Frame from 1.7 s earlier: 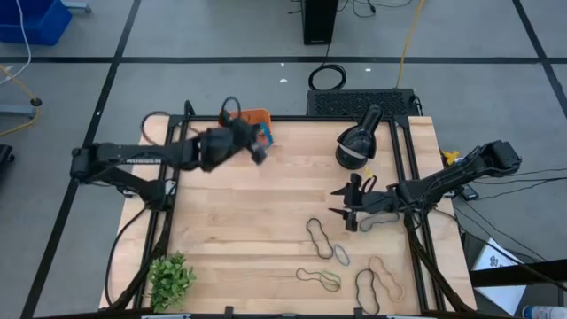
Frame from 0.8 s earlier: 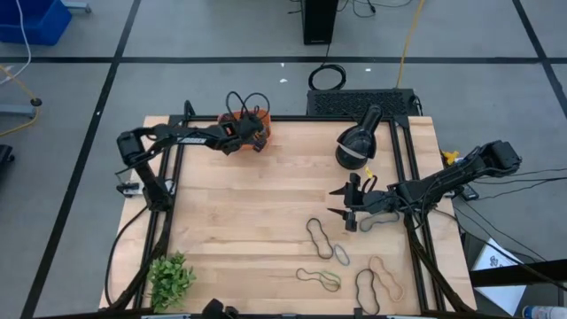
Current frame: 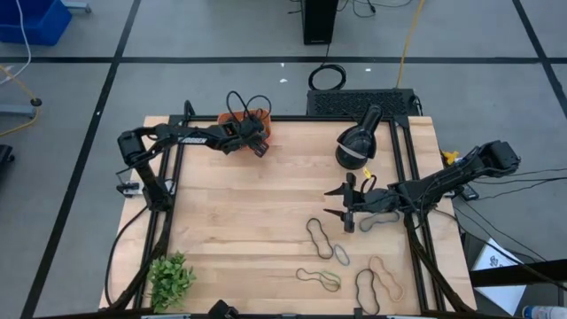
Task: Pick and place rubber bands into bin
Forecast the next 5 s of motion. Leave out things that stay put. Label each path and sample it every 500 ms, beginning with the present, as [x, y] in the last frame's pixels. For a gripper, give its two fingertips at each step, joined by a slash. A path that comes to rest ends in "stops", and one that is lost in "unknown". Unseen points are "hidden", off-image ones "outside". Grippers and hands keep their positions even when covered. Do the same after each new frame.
black rubber band: [320, 238] [321, 239] [321, 239] [320, 235] [318, 227] [315, 219] [318, 220] [317, 221] [315, 221] [312, 221] [310, 218]
robot's left gripper: [251, 131]/[258, 136] [257, 131]/[265, 138] [265, 139]/[272, 147] [269, 146]/[275, 154] [274, 163]/[279, 171] [291, 188]/[291, 200] [312, 202]/[310, 215] [319, 206]/[317, 218] [319, 207]/[316, 220] [318, 212]/[318, 213] [318, 212]/[318, 212]
robot's right gripper: [323, 209]/[324, 195] [318, 220]/[317, 207] [311, 223]/[310, 211] [312, 219]/[312, 215] [308, 215]/[308, 215] [309, 203]/[309, 203] [312, 206]/[312, 206] [311, 206]/[311, 206] [306, 208]/[306, 208] stops

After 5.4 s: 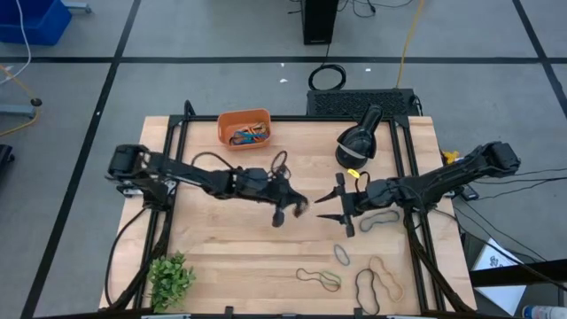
black rubber band: [300, 208] hidden hidden hidden hidden [260, 128] [260, 128] [260, 128] [259, 129] stops
wide blue rubber band: [378, 221] [378, 221] [378, 221] [378, 221] [378, 221] [378, 221] hidden hidden hidden hidden [318, 217]
robot's left gripper: [307, 200]/[307, 200] [272, 149]/[272, 150] [253, 121]/[253, 121] [249, 122]/[250, 123] [250, 126]/[251, 128] [251, 128]/[251, 128] [251, 131]/[253, 133] [253, 137]/[254, 139] [279, 164]/[279, 166] [295, 198]/[294, 201] [307, 199]/[307, 202]
robot's right gripper: [317, 214]/[315, 202] [330, 211]/[329, 200] [332, 211]/[331, 200] [332, 211]/[332, 201] [356, 212]/[357, 204] [364, 224]/[362, 216] [364, 223]/[362, 215] [356, 221]/[356, 221] [327, 218]/[327, 218] [317, 209]/[317, 209] [317, 209]/[317, 209]

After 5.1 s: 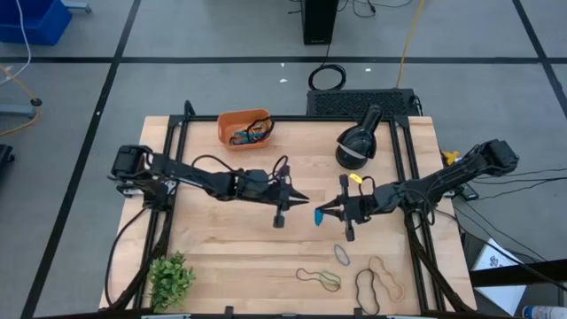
wide blue rubber band: [318, 217] [314, 215] [313, 215] [309, 215] [309, 211] [306, 204] [287, 165] [266, 130] hidden hidden hidden
robot's left gripper: [309, 199]/[309, 202] [312, 202]/[310, 214] [313, 200]/[312, 212] [314, 201]/[313, 210] [314, 201]/[314, 201] [313, 199]/[313, 200] [287, 158]/[287, 158] [260, 115]/[260, 115] [254, 125]/[254, 125] [237, 136]/[238, 137] [235, 135]/[236, 136]
robot's right gripper: [316, 209]/[316, 209] [313, 208]/[313, 208] [312, 203]/[312, 203] [307, 202]/[307, 202] [307, 203]/[307, 202] [311, 209]/[310, 198] [321, 215]/[319, 200] stops

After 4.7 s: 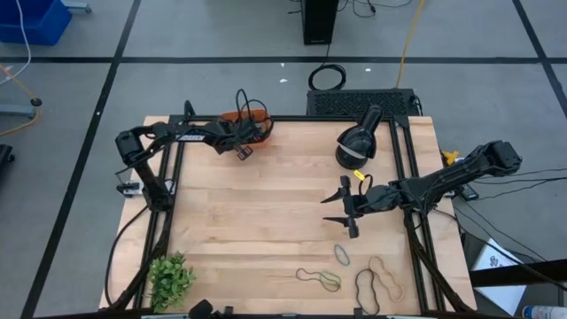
small light blue rubber band: [341, 254] [341, 254] [341, 254] [341, 254] [341, 254] [341, 254] [341, 254] [341, 254] hidden hidden [309, 213]
robot's left gripper: [234, 136]/[235, 137] [236, 134]/[237, 135] [239, 127]/[240, 128] [241, 126]/[242, 127] [238, 123]/[245, 129] [276, 150]/[280, 159] [289, 176]/[290, 187] [289, 180]/[290, 192] [289, 181]/[291, 191] [290, 180]/[291, 191] [304, 201]/[303, 213]
robot's right gripper: [323, 217]/[321, 202] [323, 217]/[321, 203] [325, 225]/[322, 210] [326, 225]/[323, 210] [327, 226]/[324, 211] [335, 235]/[331, 221] [339, 247]/[335, 235] [336, 248]/[334, 240] [335, 245]/[334, 245] [320, 221]/[320, 221] [307, 205]/[307, 205]

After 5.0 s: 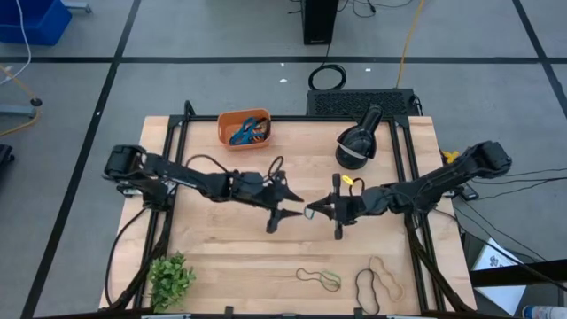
small light blue rubber band: [309, 213] [307, 211] [306, 211] [297, 198] [277, 169] hidden hidden hidden hidden hidden hidden
robot's left gripper: [304, 201]/[303, 213] [310, 209]/[307, 221] [309, 213]/[309, 214] [308, 210]/[308, 211] [287, 175]/[287, 176] [251, 127]/[251, 128] [245, 128]/[245, 129] [245, 134]/[246, 135] [242, 133]/[246, 137] [241, 131]/[249, 139] [244, 134]/[252, 142]
robot's right gripper: [307, 205]/[307, 205] [304, 203]/[304, 203] [304, 203]/[304, 203] [305, 207]/[305, 199] [310, 221]/[310, 207] [318, 229]/[317, 215] [321, 222]/[321, 209] [321, 219]/[322, 207] [327, 235]/[326, 222] [356, 241]/[357, 229] [371, 263]/[373, 254]

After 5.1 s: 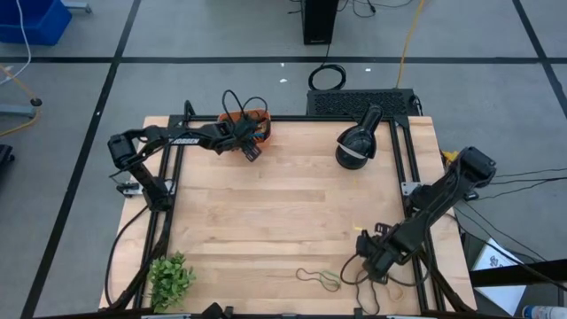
tan rubber band: [386, 278] [386, 277] hidden hidden [341, 225] [316, 213] [310, 207] [307, 204] [305, 203] [305, 201] [301, 198]
robot's left gripper: [244, 134]/[252, 142] [244, 134]/[252, 142] [244, 134]/[252, 142] [246, 134]/[254, 141] [256, 127]/[263, 136] [289, 178]/[286, 191] [307, 194]/[305, 208] [313, 195]/[310, 209] [313, 194]/[311, 205] [312, 195]/[312, 195] [306, 188]/[306, 189]
robot's right gripper: [372, 263]/[373, 254] [375, 258]/[376, 249] [374, 255]/[375, 252] [365, 238]/[365, 238] [337, 218]/[337, 218] [315, 200]/[315, 200] [309, 197]/[309, 197] [307, 193]/[307, 193] [303, 193]/[303, 193] [303, 194]/[303, 193] [306, 202]/[307, 191]

